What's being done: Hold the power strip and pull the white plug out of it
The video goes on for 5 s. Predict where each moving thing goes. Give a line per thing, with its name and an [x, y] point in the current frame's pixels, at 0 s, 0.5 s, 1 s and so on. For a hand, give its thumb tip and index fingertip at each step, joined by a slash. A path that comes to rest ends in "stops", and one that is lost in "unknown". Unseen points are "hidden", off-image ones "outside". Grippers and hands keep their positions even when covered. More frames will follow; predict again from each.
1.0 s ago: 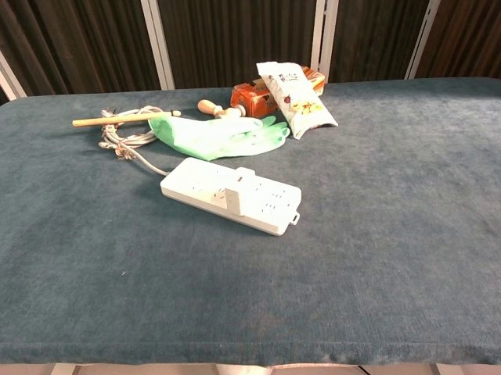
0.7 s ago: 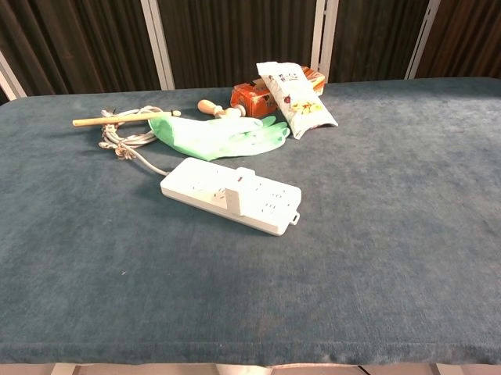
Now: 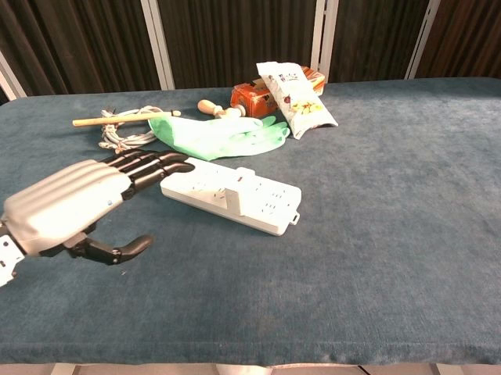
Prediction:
white plug: [240, 191] [240, 191] [240, 191] [240, 191] [240, 191] [240, 191] [243, 186] [244, 186] [247, 188] [247, 191] [251, 189]
left robot hand: [151, 238]/[193, 167] [218, 218]/[250, 157] [233, 216]/[267, 159] [245, 223]/[279, 168] [247, 219]/[279, 164] [247, 218]/[269, 183] [249, 213]/[272, 176] [251, 212]/[274, 176] [254, 214]/[278, 176] [254, 216]/[278, 178] [257, 214]/[274, 189]
right robot hand: outside outside outside outside outside outside [383, 247]/[327, 165] [346, 247]/[297, 185] [327, 234]/[279, 197] [324, 240]/[275, 207] [324, 243]/[275, 210]

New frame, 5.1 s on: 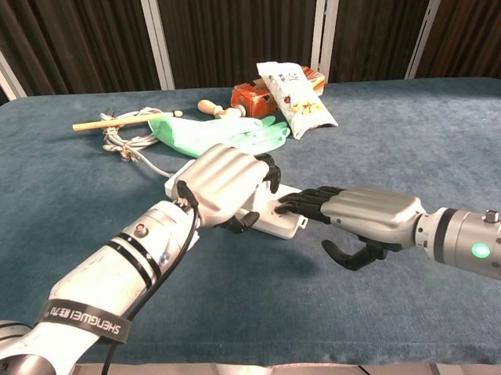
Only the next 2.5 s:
white plug: [252, 188] [226, 139] [126, 139] [102, 183] [94, 189] [94, 189]
left robot hand: [258, 214]/[273, 191] [234, 163]/[250, 138] [134, 162]/[151, 130] [103, 193]/[125, 143] [85, 167]/[104, 107] outside
right robot hand: [324, 243]/[276, 210] [360, 222]/[311, 185] [449, 167]/[395, 95] outside outside outside

